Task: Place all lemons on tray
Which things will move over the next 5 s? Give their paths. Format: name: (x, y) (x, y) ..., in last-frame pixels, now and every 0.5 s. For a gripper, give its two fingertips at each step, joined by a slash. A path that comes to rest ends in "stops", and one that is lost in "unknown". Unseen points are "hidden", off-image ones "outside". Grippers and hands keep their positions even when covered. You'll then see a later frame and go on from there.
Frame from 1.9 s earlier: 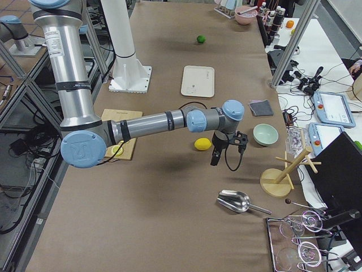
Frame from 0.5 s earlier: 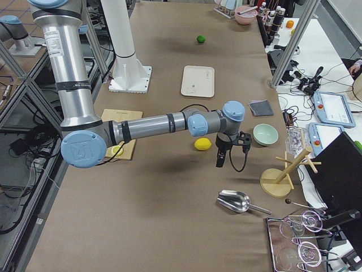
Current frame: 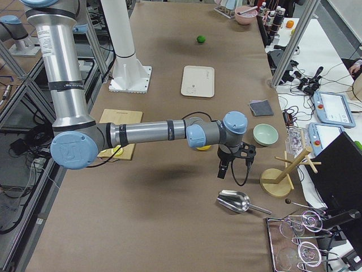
yellow lemon: (203, 144) (203, 144) (203, 144) (203, 144) (203, 144) (203, 144) (203, 144) (203, 144) (203, 143) (205, 127) (209, 102)
green lime: (201, 39) (201, 39) (201, 39) (201, 39) (201, 39) (201, 39) (201, 39) (201, 39) (200, 38) (204, 35) (209, 31)
left gripper: outside outside (205, 31)/(205, 29) (206, 34)/(206, 32) (206, 37)/(206, 35) (204, 39)/(204, 36) (202, 41)/(202, 37) (201, 40)/(201, 37) (201, 39)/(201, 36) (205, 36)/(205, 33) (210, 33)/(210, 30)
right gripper: (221, 178)/(222, 172) (220, 178)/(221, 172) (219, 178)/(221, 172) (219, 164)/(220, 158) (218, 146)/(218, 141) (215, 148)/(215, 142) (211, 150)/(211, 143) (207, 150)/(208, 143) (205, 150)/(205, 142) (206, 133)/(207, 126) (209, 108)/(210, 101)

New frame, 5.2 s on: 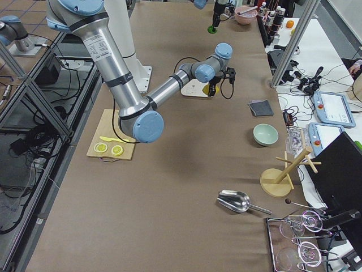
yellow lemon: (210, 90) (200, 83) (199, 84) stops
green lime: (212, 29) (212, 33) (210, 41) (207, 48) (205, 56) (203, 62) (200, 68) (199, 71) stops
left gripper: (213, 31)/(213, 28) (213, 35)/(213, 32) (211, 42)/(211, 39) (209, 50)/(209, 47) (206, 58)/(206, 54) (204, 64)/(204, 60) (201, 70)/(201, 66) (204, 67)/(204, 63) (210, 56)/(211, 53) (217, 45)/(217, 42) (220, 30)/(220, 28)
right gripper: (210, 96)/(212, 89) (201, 89)/(202, 83) (203, 89)/(204, 83) (205, 90)/(206, 84) (209, 96)/(209, 91) (213, 121)/(215, 117) (217, 146)/(221, 143) (216, 165)/(219, 162) (210, 179)/(212, 176) (203, 194)/(204, 190) (202, 197)/(202, 193)

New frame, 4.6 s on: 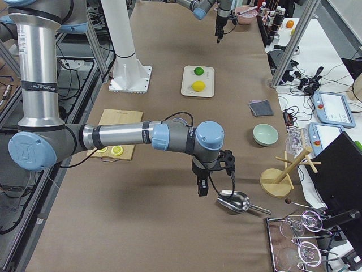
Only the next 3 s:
left gripper: (218, 43)/(218, 41) (220, 28)/(220, 25) (221, 14)/(221, 12) (214, 11)/(214, 9) (206, 7)/(207, 6) (202, 6)/(203, 4) outside

